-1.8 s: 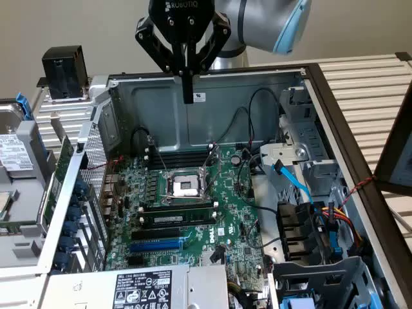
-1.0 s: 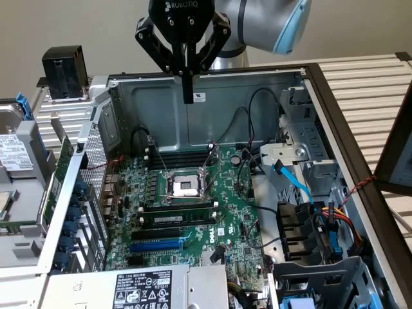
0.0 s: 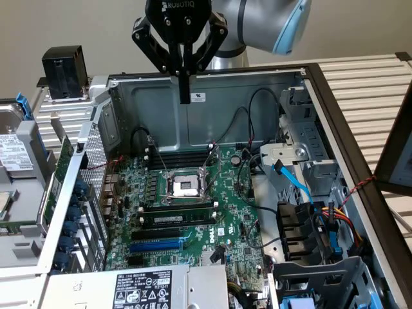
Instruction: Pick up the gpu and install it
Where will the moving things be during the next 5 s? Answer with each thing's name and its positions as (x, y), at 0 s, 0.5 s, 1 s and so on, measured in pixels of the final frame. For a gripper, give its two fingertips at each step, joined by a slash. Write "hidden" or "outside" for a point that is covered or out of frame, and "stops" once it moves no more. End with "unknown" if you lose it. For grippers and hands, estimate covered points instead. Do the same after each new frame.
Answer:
black Robotiq gripper: (183, 104)/(188, 104) (168, 105)/(173, 105) (153, 106)/(158, 106) (138, 108)/(143, 108) (122, 109)/(128, 109) (107, 110)/(112, 110) (91, 112)/(97, 112) (76, 113)/(81, 113) (61, 115)/(66, 115) (51, 118)/(57, 118) (47, 123)/(52, 122)

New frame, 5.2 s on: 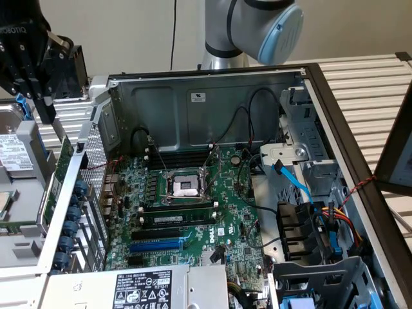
black Robotiq gripper: (45, 124)/(50, 124) (36, 127)/(41, 126) (28, 129)/(34, 128) (21, 131)/(26, 130) (8, 133)/(13, 132) (4, 130)/(9, 129) (2, 128)/(6, 127) (0, 128)/(2, 127) stops

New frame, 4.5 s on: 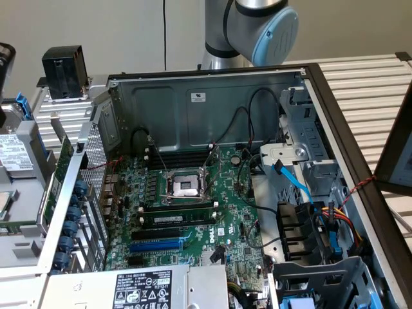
black Robotiq gripper: (0, 129)/(0, 127) (0, 128)/(1, 127) (0, 128)/(1, 127) (4, 131)/(7, 129) (8, 133)/(12, 132) (11, 140)/(15, 139) (14, 146)/(18, 145) (16, 150)/(21, 149) (19, 154)/(23, 153) (17, 158)/(26, 156) (14, 161)/(29, 159)

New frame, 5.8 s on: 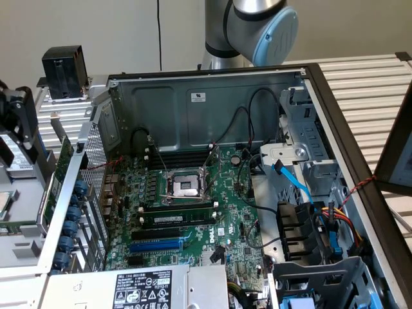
black Robotiq gripper: (9, 165)/(33, 163) (12, 171)/(36, 167) (15, 174)/(40, 171) (21, 174)/(45, 172) (24, 176)/(48, 174) (26, 180)/(50, 177) (28, 183)/(52, 180) (30, 188)/(53, 185) (32, 192)/(54, 189) (34, 195)/(56, 191) (36, 196)/(57, 193)

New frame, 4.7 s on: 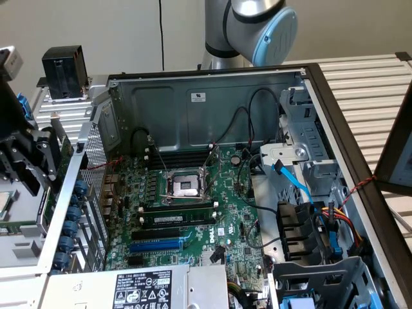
black Robotiq gripper: (35, 195)/(57, 192) (37, 196)/(58, 193) (39, 197)/(58, 194) (41, 197)/(57, 194) (42, 197)/(57, 195) (43, 197)/(57, 195) stops

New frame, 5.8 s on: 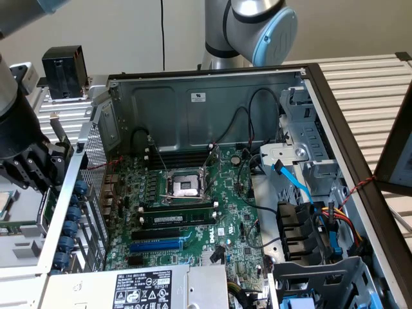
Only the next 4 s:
green graphics card: (55, 182) (55, 182) (55, 182) (55, 182) (55, 181) (54, 180) (53, 178) (51, 174) (48, 165)
black Robotiq gripper: (47, 197)/(57, 195) (48, 197)/(56, 195) (48, 197)/(55, 195) (49, 197)/(56, 195) (49, 197)/(56, 195) (49, 195)/(56, 194) (48, 192)/(55, 191) (47, 188)/(53, 188) (44, 180)/(51, 179)

